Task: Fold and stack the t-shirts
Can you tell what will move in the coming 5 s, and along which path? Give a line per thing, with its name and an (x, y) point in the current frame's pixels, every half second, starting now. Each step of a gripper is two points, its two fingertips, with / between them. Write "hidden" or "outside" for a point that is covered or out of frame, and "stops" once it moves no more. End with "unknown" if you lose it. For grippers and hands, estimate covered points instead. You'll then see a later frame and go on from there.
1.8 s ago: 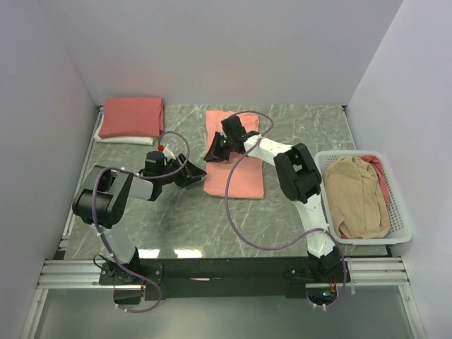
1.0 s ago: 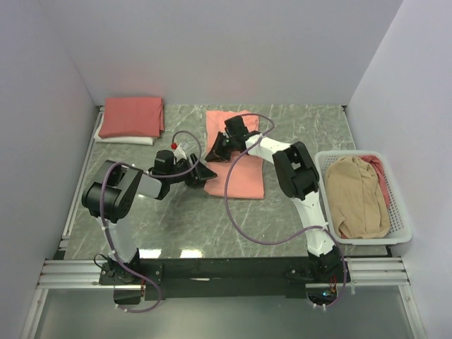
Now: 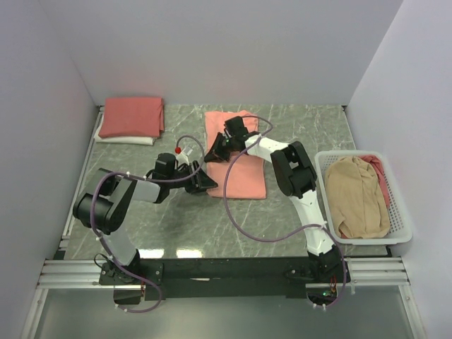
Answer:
robot's left gripper: (213, 188)/(218, 185) (208, 196)/(213, 194) (201, 196)/(207, 193) (206, 171)/(210, 168) (222, 151)/(224, 150) (218, 157)/(219, 156) (217, 157)/(217, 157) (213, 154)/(214, 152) (205, 165)/(210, 162) (209, 199)/(214, 197) (198, 197)/(207, 192)
robot's right gripper: (204, 160)/(205, 161) (204, 160)/(204, 160) (204, 159)/(205, 160) (217, 133)/(218, 135) (235, 142)/(235, 142) (240, 155)/(240, 155) (250, 155)/(250, 155) (263, 148)/(263, 148) (257, 175)/(257, 175) (257, 194)/(257, 194) (263, 197)/(268, 201)

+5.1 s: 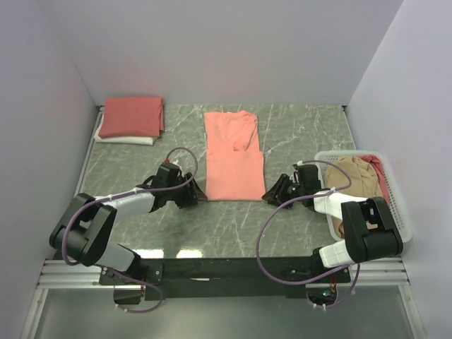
salmon pink t-shirt: (234, 157) (234, 157) (233, 157) (228, 176) (227, 184) (225, 174) (226, 168) (222, 153) (217, 152) (213, 153) (212, 153)
robot's left gripper: (197, 202)/(206, 197) (206, 199)/(212, 195) (210, 197)/(210, 197) (207, 220)/(207, 220) (204, 224)/(204, 224) (207, 192)/(207, 192) (206, 159)/(206, 159) (198, 139)/(198, 139) (189, 145)/(189, 145) (182, 150)/(182, 150) (182, 153)/(182, 153)
robot's right gripper: (263, 197)/(268, 201) (262, 196)/(266, 200) (262, 198)/(262, 198) (258, 218)/(258, 218) (265, 215)/(265, 215) (259, 185)/(259, 185) (249, 148)/(249, 148) (237, 122)/(237, 122) (228, 122)/(229, 123) (230, 130)/(236, 134) (223, 148)/(228, 151)

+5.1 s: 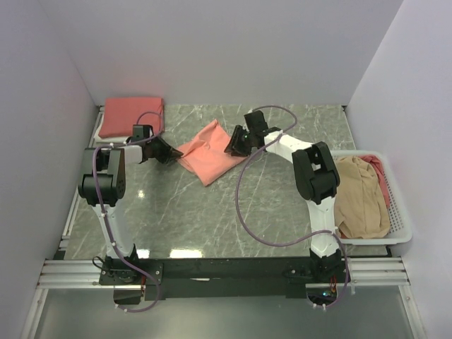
salmon pink t-shirt: (211, 153) (219, 166) (221, 183) (219, 188) (219, 188) (219, 188) (220, 186) stops
robot's left gripper: (183, 154)/(183, 154) (193, 164)/(193, 164) (202, 175)/(202, 175) (193, 164)/(196, 161) (183, 159)/(191, 153) (191, 165)/(197, 160) (194, 161)/(194, 161) (193, 157)/(193, 157) (186, 148)/(189, 146) (204, 193)/(204, 193) (202, 193)/(203, 193)
robot's right gripper: (226, 151)/(231, 154) (239, 172)/(246, 174) (240, 214)/(248, 215) (248, 178)/(256, 180) (246, 165)/(253, 167) (242, 161)/(249, 164) (246, 160)/(246, 160) (249, 158)/(249, 159) (252, 149)/(256, 152) (240, 170)/(243, 172) (249, 167)/(252, 169)

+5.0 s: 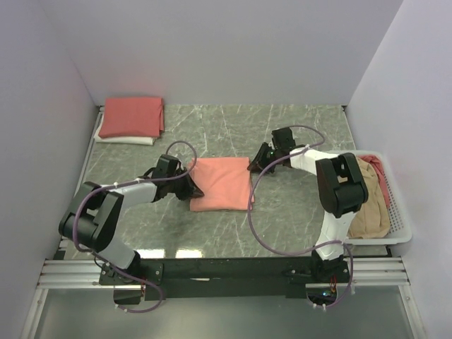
salmon pink t-shirt: (221, 184) (221, 184) (222, 184) (222, 184) (219, 181) (205, 160) (184, 133) (162, 119) (149, 112) (141, 109) (135, 107)
robot's left gripper: (203, 194)/(203, 194) (184, 185)/(193, 177) (186, 185)/(196, 177) (193, 176)/(203, 170) (200, 169)/(200, 169) (193, 138)/(193, 138) (167, 112)/(167, 112) (151, 93)/(151, 93) (140, 86)/(140, 86) (126, 83)/(126, 83) (109, 85)/(109, 85)
robot's right gripper: (248, 168)/(251, 170) (225, 182)/(228, 183) (222, 198)/(225, 199) (222, 198)/(226, 199) (224, 188)/(228, 189) (237, 174)/(241, 175) (240, 178)/(244, 178) (235, 179)/(239, 180) (232, 176)/(236, 176) (230, 173)/(233, 173) (226, 170)/(229, 171)

